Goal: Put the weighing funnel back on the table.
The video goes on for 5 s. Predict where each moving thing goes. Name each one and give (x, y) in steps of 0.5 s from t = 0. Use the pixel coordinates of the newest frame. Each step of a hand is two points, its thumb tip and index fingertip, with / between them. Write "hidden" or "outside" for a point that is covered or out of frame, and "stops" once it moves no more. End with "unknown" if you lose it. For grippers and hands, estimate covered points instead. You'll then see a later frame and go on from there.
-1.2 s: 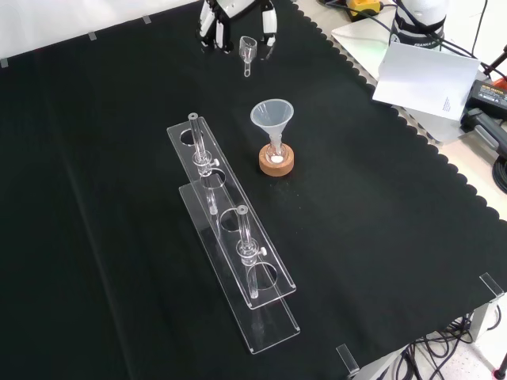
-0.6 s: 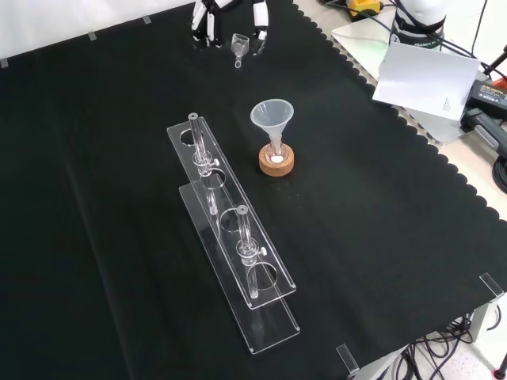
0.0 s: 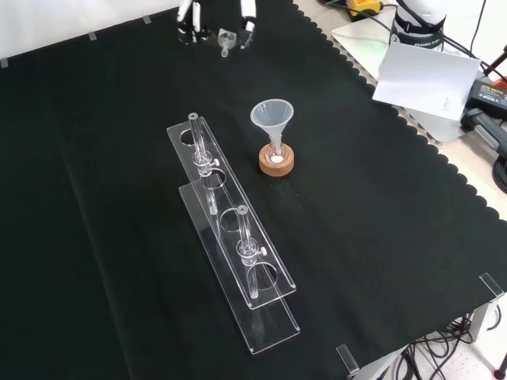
clear glass weighing funnel: (227, 42) (202, 60) (191, 81) (183, 104) (184, 114) (184, 127) (185, 137) (186, 140) (185, 141) (181, 142) (181, 142)
robot hand: (241, 47)/(208, 39) (218, 65)/(185, 58) (207, 86)/(174, 81) (199, 108)/(166, 104) (198, 118)/(167, 116) (199, 130)/(167, 130) (199, 139)/(168, 140) (200, 142)/(169, 143) (201, 143)/(166, 146) (202, 141)/(158, 152) (205, 123)/(156, 130)

